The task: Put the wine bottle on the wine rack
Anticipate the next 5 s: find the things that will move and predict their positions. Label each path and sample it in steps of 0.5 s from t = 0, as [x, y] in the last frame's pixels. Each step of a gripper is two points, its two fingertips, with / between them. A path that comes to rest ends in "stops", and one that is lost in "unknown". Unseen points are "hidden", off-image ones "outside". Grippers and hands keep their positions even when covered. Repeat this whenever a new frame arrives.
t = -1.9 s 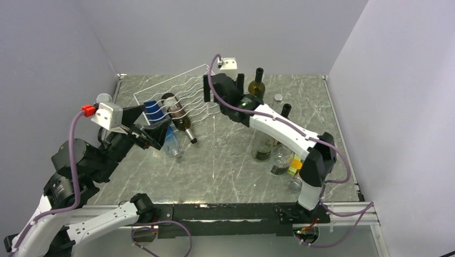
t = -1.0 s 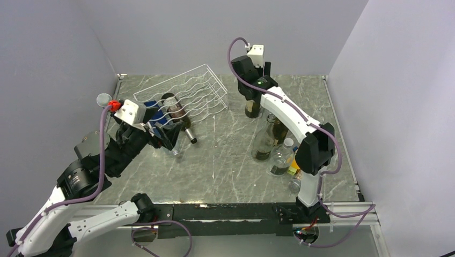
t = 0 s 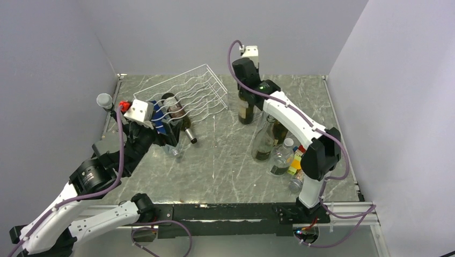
olive green wine bottle: [247, 102] [225, 121] [222, 143] [220, 153] [217, 158] [218, 158] [207, 157] [199, 153] [198, 161] [200, 165] [200, 167]
robot's left gripper: [157, 111]/[182, 119] [164, 118]/[188, 127] [193, 131]/[210, 147] [208, 150]/[218, 167] [220, 154]/[227, 172] [224, 156]/[229, 171] [206, 154]/[214, 171] [197, 146]/[203, 165] [198, 149]/[199, 169] [199, 153]/[199, 172] [200, 155]/[199, 174]
robot's right gripper: [244, 80]/[251, 80] [224, 98]/[232, 96] [223, 121]/[230, 117] [226, 126]/[232, 123] [222, 129]/[227, 125] [228, 129]/[235, 124] [243, 120]/[262, 108] [222, 139]/[237, 123] [222, 160]/[232, 148] [218, 177]/[225, 167] [219, 184]/[223, 178]

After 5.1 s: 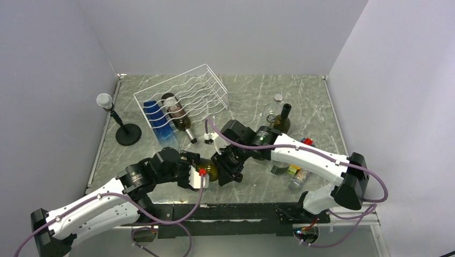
olive green wine bottle: [200, 168] [202, 168] [206, 161] [216, 153] [216, 146] [210, 134] [205, 121] [195, 110] [194, 106] stops
robot's left gripper: [199, 156]/[198, 175] [198, 158]/[197, 177] [201, 151]/[202, 175] [197, 139]/[205, 164] [186, 121]/[207, 134] [163, 116]/[187, 120] [159, 116]/[183, 119] [159, 115]/[183, 119] [164, 116]/[188, 121] stops
robot's right gripper: [220, 184]/[224, 180] [220, 186]/[223, 181] [227, 180]/[231, 175] [236, 175]/[241, 170] [228, 166]/[233, 163] [218, 157]/[224, 154] [211, 142]/[216, 140] [199, 131]/[204, 130] [197, 127]/[202, 125] [193, 125]/[205, 123] [193, 119]/[210, 117]

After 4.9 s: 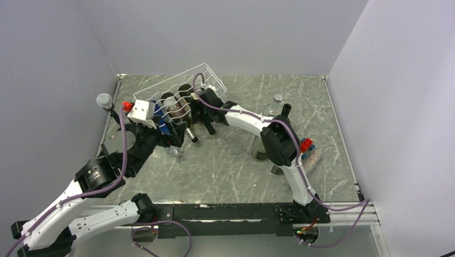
clear glass wine bottle: [264, 141] [264, 141] [264, 141] [264, 141] [264, 141] [264, 141] [262, 142] [242, 154] [231, 161] [224, 163] [221, 164]
robot's left gripper: [162, 116]/[187, 122] [156, 116]/[180, 122] [158, 117]/[181, 124] [172, 117]/[194, 127] [181, 117]/[203, 128] [188, 120]/[209, 133] [186, 121]/[207, 133] [192, 125]/[212, 136] [198, 137]/[216, 148] [210, 153]/[222, 168] [219, 157]/[225, 175]
robot's right gripper: [193, 120]/[210, 118] [199, 99]/[219, 96] [236, 87]/[258, 84] [260, 116]/[281, 115] [265, 124]/[276, 124] [263, 123]/[275, 123] [263, 124]/[271, 123] [244, 134]/[252, 131] [232, 142]/[239, 139] [228, 139]/[234, 136] [228, 139]/[234, 136]

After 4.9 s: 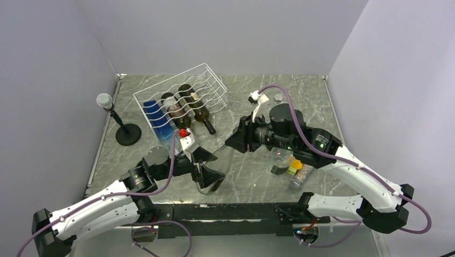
clear glass wine bottle: [220, 165] [223, 161] [225, 161] [227, 158] [216, 145] [201, 141] [198, 156] [206, 169] [207, 172] stops
robot's left gripper: [216, 157]/[224, 175] [223, 160]/[228, 180] [227, 164]/[232, 183] [228, 163]/[233, 181] [207, 142]/[220, 159] [190, 134]/[200, 154] [197, 143]/[200, 164] [205, 155]/[204, 176] [205, 157]/[203, 178] [205, 159]/[203, 180] [202, 160]/[201, 181]
robot's right gripper: [226, 141]/[232, 137] [231, 134]/[237, 130] [227, 133]/[233, 129] [229, 131]/[234, 127] [237, 127]/[253, 119] [246, 124]/[265, 114] [234, 158]/[249, 143] [230, 181]/[241, 165] [228, 193]/[236, 179] [231, 192]/[237, 182] [232, 192]/[237, 185]

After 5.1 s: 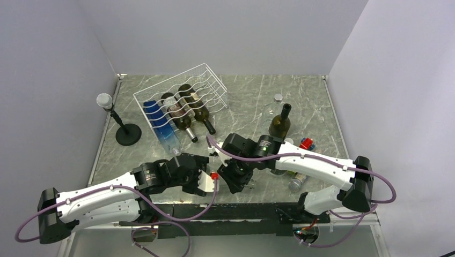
clear glass wine bottle: [208, 173] [214, 167] [219, 162] [229, 155] [234, 143] [234, 130] [229, 124] [224, 118] [219, 112] [214, 104] [212, 98]
robot's left gripper: [202, 160]/[201, 180] [204, 150]/[205, 173] [206, 146]/[207, 169] [205, 146]/[206, 168] [201, 137]/[211, 160] [189, 119]/[210, 135] [186, 122]/[208, 136] stops
robot's right gripper: [232, 191]/[237, 184] [235, 186]/[241, 178] [236, 182]/[243, 175] [246, 178]/[253, 172] [249, 167]/[257, 162] [238, 150]/[246, 147] [235, 144]/[243, 140] [229, 138]/[237, 135] [225, 131]/[232, 128] [216, 123]/[223, 121] [212, 116]/[218, 115]

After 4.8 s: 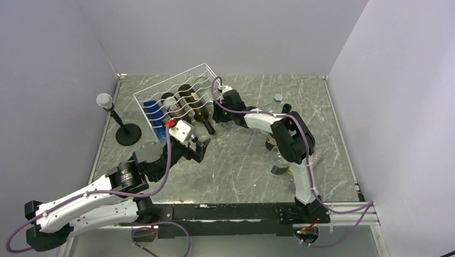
dark labelled wine bottle: [278, 131] [278, 131] [278, 131] [278, 131] [278, 131] [278, 131] [278, 131] [278, 131] [268, 130] [247, 138] [232, 148]
robot's left gripper: [189, 124]/[210, 138] [188, 124]/[209, 138] [188, 124]/[209, 138] [185, 124]/[206, 138] [184, 124]/[206, 139] [186, 125]/[208, 139] [187, 126]/[208, 139] [186, 125]/[207, 139] [186, 126]/[207, 139] [204, 138]/[221, 154] [219, 150]/[233, 165]
robot's right gripper: [213, 118]/[219, 116] [210, 115]/[220, 113] [209, 105]/[225, 103] [215, 95]/[232, 92] [257, 111]/[278, 107] [274, 139]/[296, 136] [282, 123]/[300, 123] [281, 111]/[288, 111] [274, 113]/[281, 113] [260, 109]/[266, 109] [246, 124]/[251, 124]

